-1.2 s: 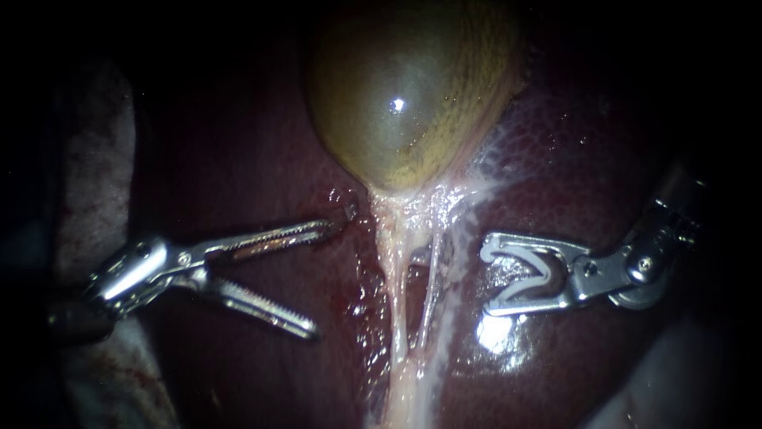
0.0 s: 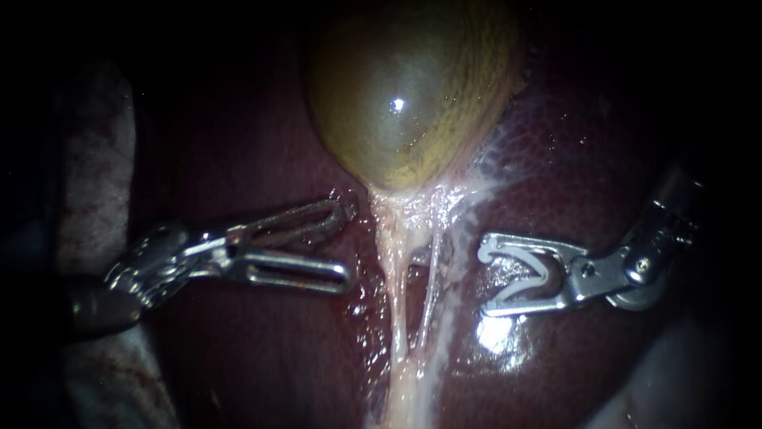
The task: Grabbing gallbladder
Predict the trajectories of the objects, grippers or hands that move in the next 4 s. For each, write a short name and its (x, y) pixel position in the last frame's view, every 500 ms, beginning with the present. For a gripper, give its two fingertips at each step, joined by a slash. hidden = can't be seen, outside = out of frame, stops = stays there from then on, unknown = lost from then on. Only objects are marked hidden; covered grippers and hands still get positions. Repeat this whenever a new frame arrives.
left gripper: (344, 210)/(351, 279) (360, 205)/(378, 260) (377, 202)/(399, 243) (394, 210)/(412, 228) (382, 213)/(399, 230) (385, 215)/(403, 230) (396, 218)/(411, 225) (401, 216)/(410, 215) (398, 215)/(405, 213)

